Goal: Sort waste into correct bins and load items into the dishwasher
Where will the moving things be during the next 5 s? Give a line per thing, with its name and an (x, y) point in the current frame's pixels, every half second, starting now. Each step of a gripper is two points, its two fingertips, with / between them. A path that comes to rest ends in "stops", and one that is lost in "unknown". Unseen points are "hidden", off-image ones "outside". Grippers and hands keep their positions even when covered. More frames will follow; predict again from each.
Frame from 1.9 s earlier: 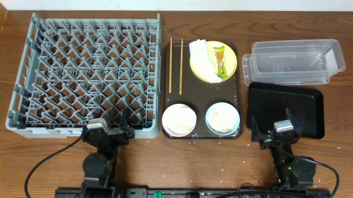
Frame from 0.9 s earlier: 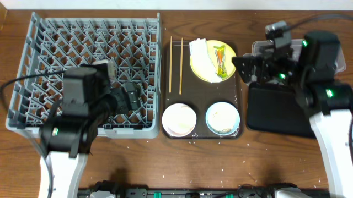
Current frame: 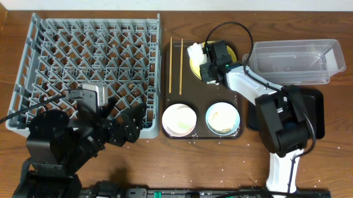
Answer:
white paper napkin: (202, 62) (283, 53) (281, 67) (281, 67) hidden hidden (281, 67) (281, 67) hidden hidden hidden
green and orange snack wrapper: hidden (221, 62) (221, 62) (223, 65) hidden hidden (274, 76) hidden hidden hidden hidden
white cup: (181, 118) (181, 118) (181, 118) (181, 118) (181, 118) (181, 118) (185, 119) (197, 94) (198, 83) (195, 87) (191, 89)
robot's left gripper: (117, 99)/(145, 105) (117, 97)/(145, 103) (117, 97)/(145, 103) (117, 97)/(145, 103) (117, 97)/(145, 103) (117, 97)/(145, 103) (117, 97)/(145, 103) (115, 86)/(144, 91) (176, 82)/(182, 88) (193, 90)/(195, 99) (193, 84)/(196, 92)
robot's right gripper: (208, 69)/(208, 69) (286, 59)/(286, 59) (233, 41)/(246, 43) (221, 61)/(225, 60) (275, 52)/(275, 52) (260, 55)/(271, 62) (188, 115)/(199, 109) (207, 93)/(207, 93) (205, 75)/(205, 75) (201, 78)/(201, 78) (200, 78)/(202, 66)

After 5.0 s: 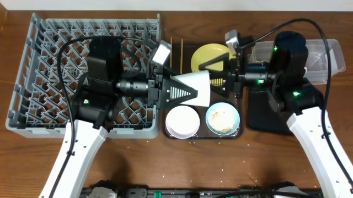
white cup: (191, 89) (108, 103) (85, 116) (93, 117) hidden hidden hidden hidden hidden hidden hidden
light blue bowl: (222, 118) (222, 118) (222, 118) (222, 118) (222, 118) (226, 112) (229, 106) (265, 99) (286, 94) (285, 94) (280, 95)
rice food scraps: (222, 120) (222, 120) (222, 120) (222, 120) (222, 120) (226, 115) (229, 109) (266, 112) (287, 115) stops
robot's left gripper: (193, 84)/(196, 92) (97, 109)/(113, 98) (74, 120)/(90, 108) (84, 112)/(106, 95) (118, 102)/(142, 98) (118, 102)/(142, 98) (118, 102)/(142, 99) stops
robot's right gripper: (200, 78)/(202, 66) (220, 80)/(233, 77) (215, 84)/(231, 80) (212, 91)/(229, 86) (205, 114)/(215, 114) (212, 115)/(218, 115) (214, 102)/(214, 102) (266, 89)/(266, 89) (286, 93)/(286, 93) (287, 91)/(287, 91) (280, 91)/(280, 91)

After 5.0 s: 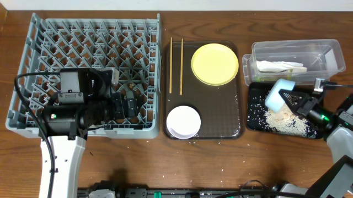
light blue bowl: (280, 95) (265, 93) (240, 101) (225, 107) stops
wooden chopstick: (181, 66) (181, 66) (181, 66) (181, 66) (181, 66) (175, 67) (165, 68) (155, 69) (152, 75) stops
wooden chopstick: (170, 65) (170, 65) (170, 65) (170, 65) (170, 65) (170, 65) (170, 65) (170, 65) (170, 65) (176, 66) (179, 68)
robot's left gripper: (118, 104)/(142, 101) (118, 103)/(142, 100) (129, 90)/(152, 91) (161, 65)/(180, 68) (178, 71)/(189, 73) (181, 73)/(182, 73) (147, 69)/(148, 68) (154, 59)/(169, 60) (174, 67)/(183, 69) (169, 70)/(178, 72) (180, 74)/(181, 74)
robot's right gripper: (280, 91)/(280, 91) (264, 90)/(264, 90) (210, 112)/(210, 112) (227, 86)/(244, 86) (252, 81)/(267, 86) (250, 84)/(265, 90) stops

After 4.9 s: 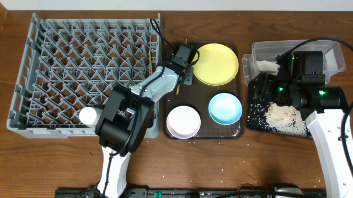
pale pink bowl: (184, 122) (184, 122) (184, 122) (186, 122) (193, 122) (195, 122) (192, 122) (188, 122) stops
light blue bowl: (225, 108) (225, 108) (225, 108) (225, 108) (226, 108) (225, 108) (221, 105) (217, 103) (169, 93) (121, 83) (118, 85)
wooden chopstick: (181, 67) (169, 75) (156, 84) (149, 90) (149, 90) (149, 90) (149, 90) (149, 90) (149, 90) (149, 90) hidden
robot's left gripper: (180, 74)/(181, 74) (161, 59)/(162, 59) (146, 78)/(160, 78) (192, 112)/(193, 112) (204, 117)/(214, 120) (205, 92)/(217, 97) (211, 100)/(218, 103) (205, 96)/(206, 97) (106, 71)/(107, 71) (98, 76)/(98, 76) (103, 84)/(111, 87)

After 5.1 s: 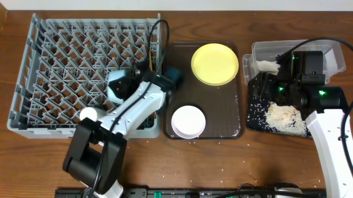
pale pink bowl: (188, 122) (188, 122) (205, 120) (214, 118) (212, 117) (183, 98) (82, 68) (83, 70) (85, 71) (86, 73) (97, 78)
light blue bowl: (120, 86) (131, 93) (131, 93) (131, 93) (131, 93) (131, 93) (131, 93) (131, 94) (131, 94) (131, 95) hidden
robot's left gripper: (109, 84)/(118, 88) (169, 92)/(170, 92) (204, 123)/(204, 123) (196, 107)/(206, 109) (199, 116)/(201, 116) (162, 91)/(163, 91) (72, 68)/(73, 68) (58, 68)/(59, 68) (68, 69)/(68, 69) (75, 66)/(82, 68) (113, 64)/(120, 67)
robot's right gripper: (249, 83)/(266, 89) (249, 84)/(266, 89) (282, 85)/(298, 98) stops

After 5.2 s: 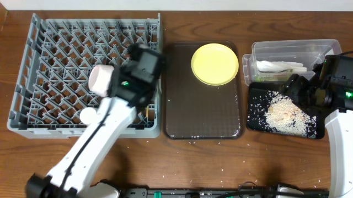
yellow plate: (215, 64) (215, 64) (215, 64) (215, 64) (215, 64) (215, 64) (210, 69) (198, 77) (188, 80) (146, 62) (106, 43)
robot's left gripper: (121, 71)/(122, 71) (129, 89)/(130, 89) (137, 88)/(138, 88) (87, 76)/(88, 75) (122, 82)/(124, 82) (152, 77)/(167, 79) (130, 83)/(151, 87) (130, 83)/(155, 86) (150, 78)/(172, 82) (144, 74)/(146, 74) (101, 34)/(104, 34)
robot's right gripper: (281, 87)/(298, 100) (280, 87)/(297, 100) (280, 87)/(297, 100) (280, 87)/(297, 100) (280, 87)/(296, 100) (230, 81)/(244, 85) (215, 82)/(224, 88) (230, 70)/(230, 70) (218, 65)/(218, 65) (214, 71)/(227, 67) (227, 69)/(243, 67)

